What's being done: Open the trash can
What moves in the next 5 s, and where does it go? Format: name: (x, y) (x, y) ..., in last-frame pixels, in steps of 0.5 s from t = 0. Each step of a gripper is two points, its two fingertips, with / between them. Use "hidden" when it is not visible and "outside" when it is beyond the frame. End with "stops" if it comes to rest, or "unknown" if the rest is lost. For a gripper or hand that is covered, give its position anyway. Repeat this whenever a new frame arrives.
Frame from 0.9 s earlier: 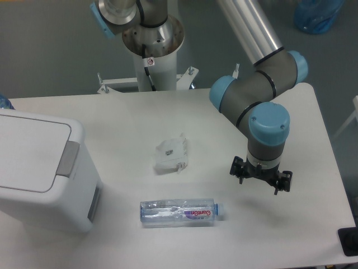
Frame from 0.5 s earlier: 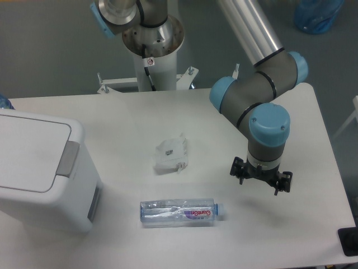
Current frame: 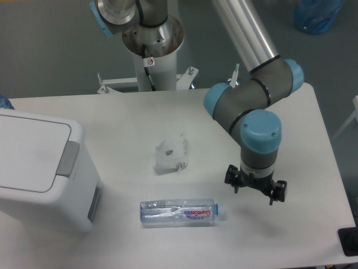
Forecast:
gripper: (270, 201)/(237, 190) (260, 209)/(226, 203) (246, 214)/(207, 213) (228, 202)/(185, 201) (188, 189)/(143, 185) (130, 170)/(83, 162) (118, 162)/(73, 154) (113, 164)/(69, 156) (110, 171)/(66, 162) stops

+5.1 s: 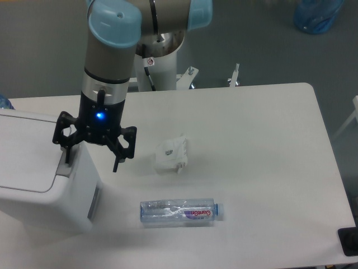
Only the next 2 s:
gripper: (112, 171)/(68, 163) (115, 171)/(71, 164) (114, 170)/(70, 163) (162, 188)/(119, 184) (228, 198)/(190, 190)

